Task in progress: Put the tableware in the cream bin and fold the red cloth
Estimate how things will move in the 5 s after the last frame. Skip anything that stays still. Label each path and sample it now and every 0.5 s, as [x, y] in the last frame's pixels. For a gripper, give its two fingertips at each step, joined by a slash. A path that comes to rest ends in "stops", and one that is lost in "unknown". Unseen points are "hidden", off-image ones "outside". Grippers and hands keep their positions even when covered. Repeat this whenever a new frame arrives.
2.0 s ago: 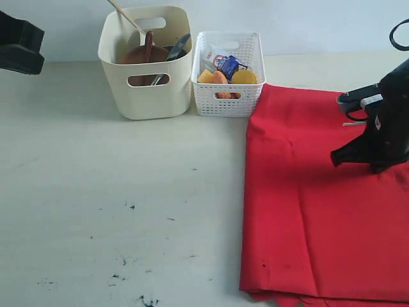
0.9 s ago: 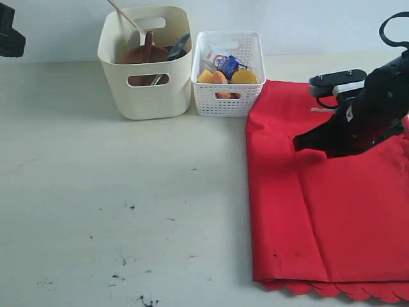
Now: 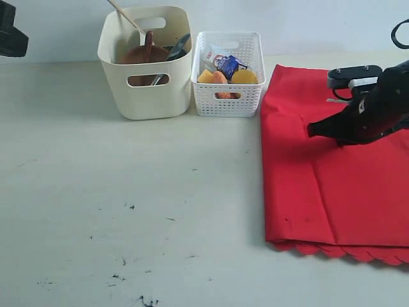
red cloth: [345, 167] [340, 142] [336, 125] [336, 125] [336, 124] [335, 116] [333, 109] stops
right gripper: [337, 145]/[343, 145] [331, 123]/[336, 123] [327, 106]/[332, 106] [344, 91]/[349, 92] [362, 129]/[367, 129] outside outside outside outside outside outside

